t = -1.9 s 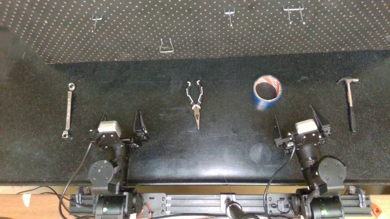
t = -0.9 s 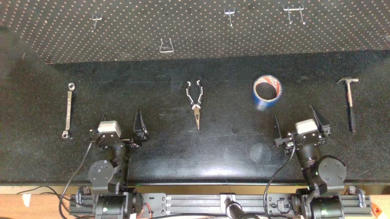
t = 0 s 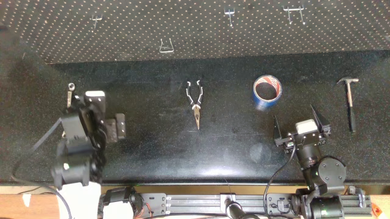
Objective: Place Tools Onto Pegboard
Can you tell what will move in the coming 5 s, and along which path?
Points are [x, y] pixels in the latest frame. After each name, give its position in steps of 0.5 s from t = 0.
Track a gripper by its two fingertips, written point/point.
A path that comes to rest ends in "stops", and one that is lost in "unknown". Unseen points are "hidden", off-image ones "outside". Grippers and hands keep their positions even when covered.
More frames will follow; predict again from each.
silver wrench: [69, 111] [69, 111] [69, 111] [69, 111] [69, 111] [69, 111] [69, 111] [70, 111] [69, 113] [90, 76] [98, 62]
left gripper: [86, 119]/[121, 116] [55, 117]/[87, 112] [55, 106]/[78, 103] [60, 105]/[81, 102] [61, 105]/[82, 102] [62, 105]/[82, 102] [64, 104]/[79, 102] [68, 104]/[74, 103] [66, 105]/[72, 105] [86, 70]/[92, 69] [93, 57]/[100, 55]

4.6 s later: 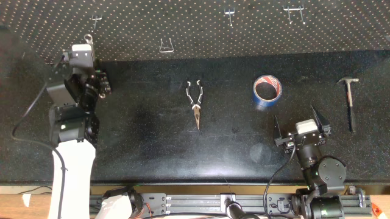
silver wrench: [96, 67] [98, 61] [101, 55] [103, 50] [105, 45] [107, 40] stops
left gripper: [91, 61]/[97, 60] [94, 56]/[100, 54] [96, 50]/[102, 49] [119, 63]/[130, 60] [148, 80]/[164, 75] [176, 97]/[198, 91] [182, 99]/[206, 95] [182, 98]/[207, 96] [183, 98]/[207, 94] stops

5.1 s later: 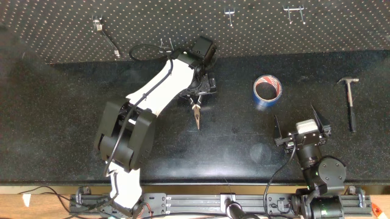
black and white needle-nose pliers: [195, 103] [195, 103] [195, 102] [196, 102] [186, 99] [147, 109] [155, 47] [160, 39] stops
left gripper: [183, 96]/[208, 92] [184, 95]/[206, 92] [187, 94]/[204, 92] [188, 94]/[203, 92] [178, 89]/[194, 88] [135, 101]/[152, 96] [144, 42]/[160, 36] [151, 35]/[165, 30] [153, 37]/[167, 32] [140, 34]/[172, 26] [116, 39]/[151, 32]

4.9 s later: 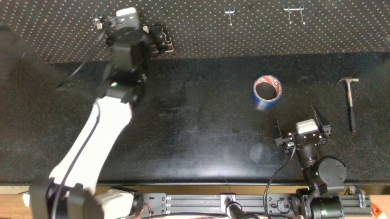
left gripper: [122, 29]/[157, 23] [92, 79]/[126, 71] [98, 92]/[132, 86] [103, 105]/[137, 100] [107, 113]/[140, 109] stops
right gripper: [275, 114]/[311, 104] [275, 114]/[311, 104] [275, 114]/[311, 104] [275, 114]/[311, 104] [276, 114]/[312, 104] [277, 114]/[313, 104] [259, 94]/[293, 86] [248, 89]/[278, 86] [246, 90]/[272, 87] [244, 91]/[269, 87] [246, 93]/[266, 88]

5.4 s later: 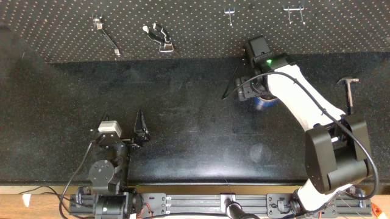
blue tape roll: [266, 91] [268, 83] [247, 45] [244, 28] [245, 23] [244, 20] [239, 22] [234, 23] [230, 24] stops
right gripper: [247, 94]/[264, 89] [253, 86]/[259, 84] [234, 49]/[239, 47] [230, 34]/[235, 32] [229, 29]/[235, 27] [227, 28]/[235, 26] [222, 33]/[236, 29] [235, 55]/[251, 51] [253, 82]/[270, 78] [313, 103]/[330, 105] [332, 108]/[349, 109]

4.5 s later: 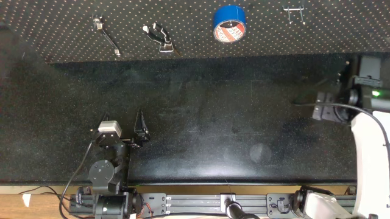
black-handled hammer: [350, 103] [350, 103] [350, 103] [350, 103] [350, 103] [350, 103] [350, 103] [366, 61] [340, 53] [313, 44] [292, 34]
right gripper: [313, 103]/[330, 105] [332, 108]/[349, 109] [338, 111]/[355, 111] [337, 113]/[354, 111] [340, 115]/[356, 112] [344, 114]/[356, 112] [348, 114]/[354, 113] [360, 77]/[367, 78] [334, 69]/[343, 70] [307, 61]/[319, 62] [287, 59]/[304, 59]

